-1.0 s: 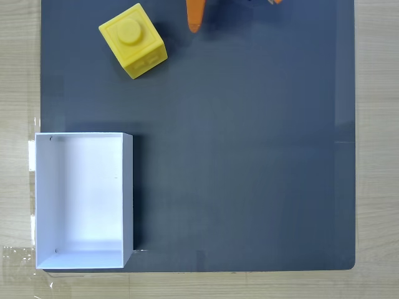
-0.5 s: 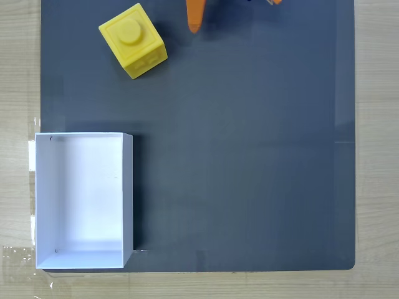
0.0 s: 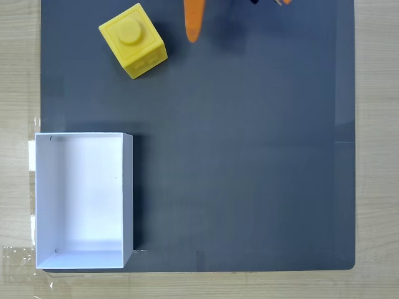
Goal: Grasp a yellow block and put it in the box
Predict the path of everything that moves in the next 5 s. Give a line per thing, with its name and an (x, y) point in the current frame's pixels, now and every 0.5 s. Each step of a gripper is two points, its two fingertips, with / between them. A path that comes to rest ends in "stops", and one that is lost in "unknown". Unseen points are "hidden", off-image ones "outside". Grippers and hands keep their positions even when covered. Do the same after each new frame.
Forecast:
yellow block: (134, 42) (134, 42) (134, 42) (134, 42) (134, 42) (134, 42) (139, 48) (150, 83) (102, 141) (63, 220) (76, 230)
gripper: (192, 38)/(192, 39) (161, 32)/(160, 34) (118, 0)/(116, 2) (124, 4)/(104, 28) outside/(106, 49) (149, 17)/(125, 65) (148, 20)/(134, 46) (188, 43)/(181, 75) (110, 107)/(96, 135) (77, 184)/(66, 214) (80, 202)/(72, 231)

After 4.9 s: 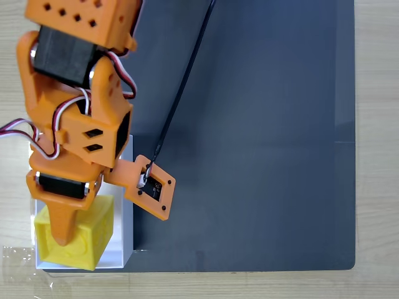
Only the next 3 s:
yellow block: (75, 231) (80, 226) (84, 222) stops
gripper: (79, 202)/(71, 231) (86, 189)/(74, 245) (75, 202)/(60, 260) (79, 111)/(78, 112) (182, 23)/(182, 24) (191, 33)/(192, 34) (191, 28)/(191, 30)

